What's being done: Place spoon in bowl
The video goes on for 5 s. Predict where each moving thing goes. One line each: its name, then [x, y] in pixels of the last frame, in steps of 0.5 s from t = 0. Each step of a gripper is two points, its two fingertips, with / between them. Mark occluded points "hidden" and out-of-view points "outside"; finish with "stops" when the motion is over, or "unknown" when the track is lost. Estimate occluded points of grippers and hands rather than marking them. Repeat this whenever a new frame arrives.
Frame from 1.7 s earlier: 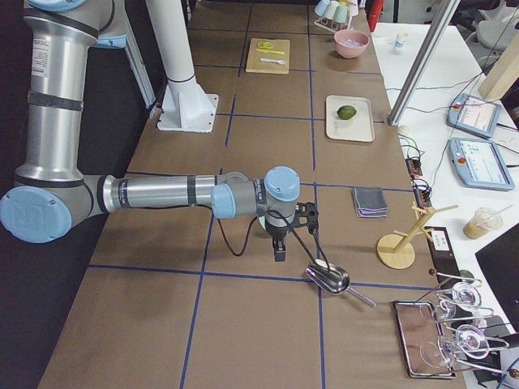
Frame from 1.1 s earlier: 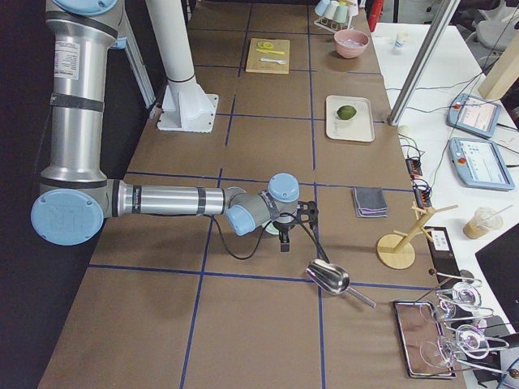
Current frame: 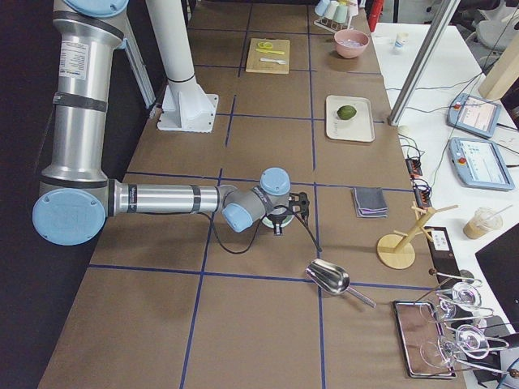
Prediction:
light green bowl: [278, 216] [280, 174] [281, 132] [279, 108] stops
robot's left gripper: outside outside outside outside outside outside outside outside outside outside [292, 8]/[288, 13]
robot's right gripper: [278, 227]/[278, 228] [289, 181]/[289, 182] [284, 130]/[284, 131] [275, 116]/[275, 116] [274, 118]/[274, 119] [280, 110]/[275, 119] [298, 110]/[292, 125] [315, 152]/[317, 171] [294, 217]/[300, 242] [265, 241]/[268, 269] [263, 241]/[265, 269]

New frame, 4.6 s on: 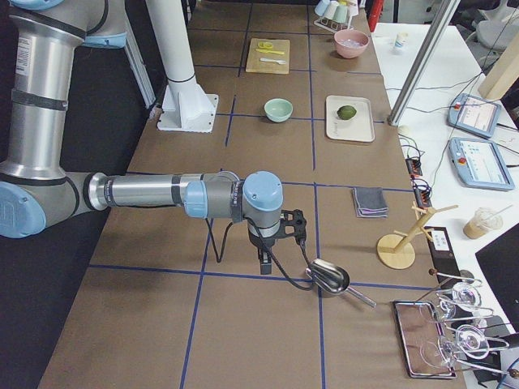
robot's left gripper: outside [290, 12]/[286, 18] [282, 41]/[279, 48] [284, 52]/[281, 60] [282, 56]/[279, 63] [280, 58]/[277, 65] [279, 60]/[277, 65] [278, 60]/[277, 64] [278, 61]/[276, 64] [277, 62]/[277, 63] [279, 66]/[278, 67]

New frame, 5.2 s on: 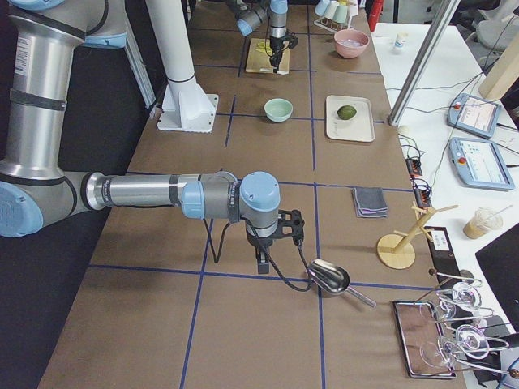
white spoon: [273, 70] [273, 83] [272, 95] [271, 107] stops
robot's left gripper: [278, 72]/[277, 73] [277, 90]/[275, 91] [277, 102]/[275, 104] [280, 99]/[274, 106] [284, 77]/[276, 85] [290, 43]/[283, 51] [292, 7]/[288, 14] outside/[280, 1] stops

